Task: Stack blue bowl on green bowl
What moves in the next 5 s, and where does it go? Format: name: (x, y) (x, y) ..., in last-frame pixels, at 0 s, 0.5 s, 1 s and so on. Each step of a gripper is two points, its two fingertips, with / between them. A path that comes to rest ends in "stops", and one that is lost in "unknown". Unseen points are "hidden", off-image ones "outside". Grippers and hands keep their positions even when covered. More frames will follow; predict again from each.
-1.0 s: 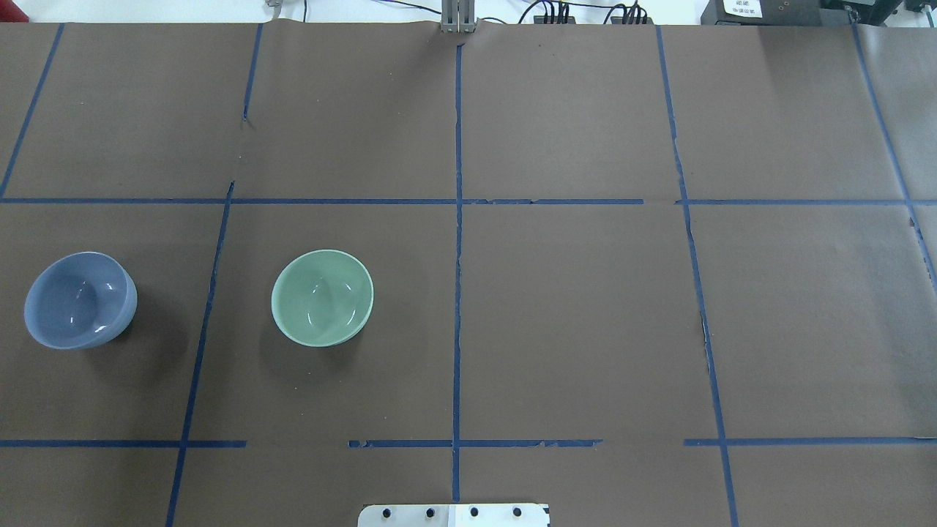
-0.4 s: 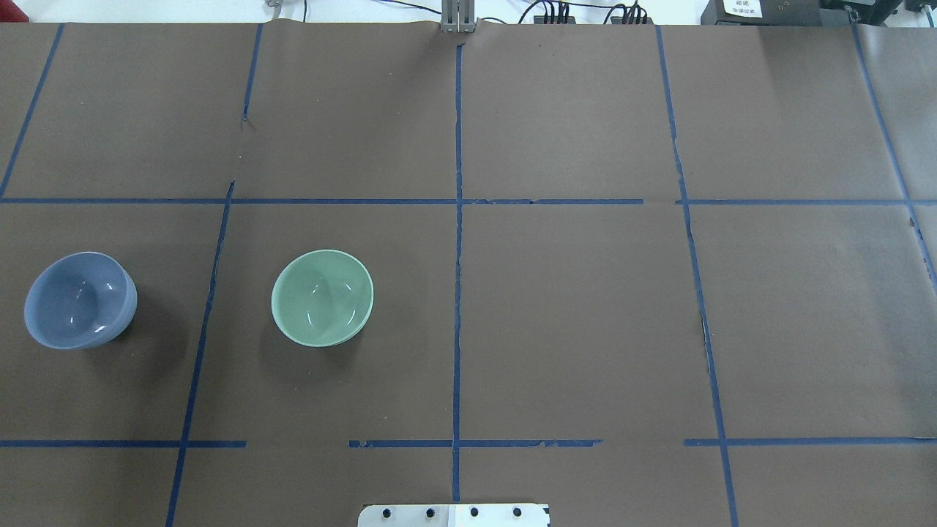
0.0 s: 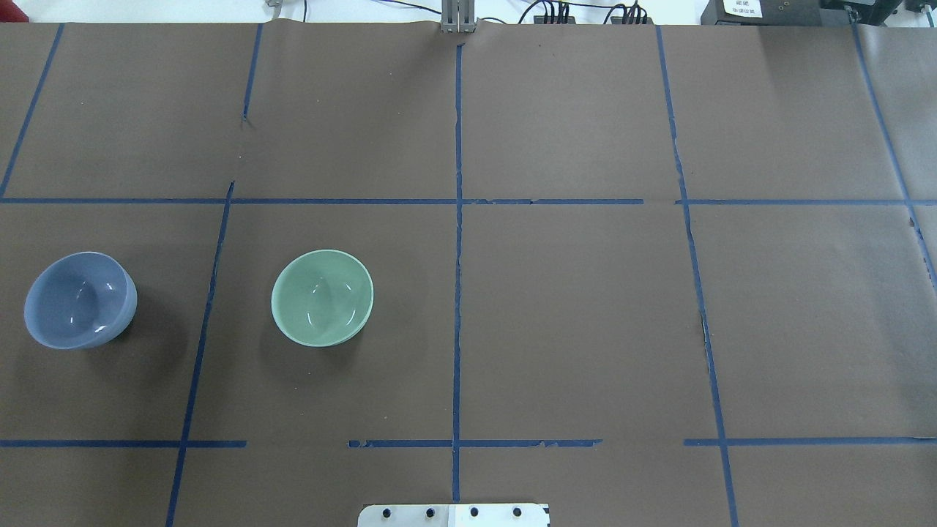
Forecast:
blue bowl: (80, 300) (80, 300) (80, 300) (80, 300) (81, 300) (93, 283) (172, 258) (278, 265) (312, 283) (321, 291) (323, 292)
black robot gripper: outside outside outside (49, 301)/(25, 309) (39, 304)/(28, 307) (46, 286)/(36, 289) (123, 270)/(113, 273) (233, 284)/(223, 287) (270, 302)/(259, 306) (281, 309)/(270, 313) (287, 308)/(267, 317)

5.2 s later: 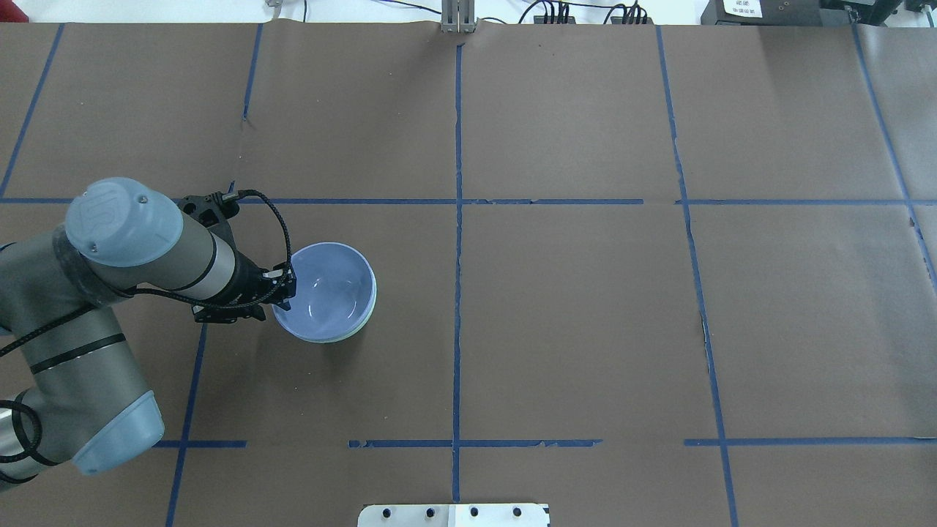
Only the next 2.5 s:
black robot gripper: (290, 306)/(263, 318) (198, 249)/(173, 256) outside outside outside outside

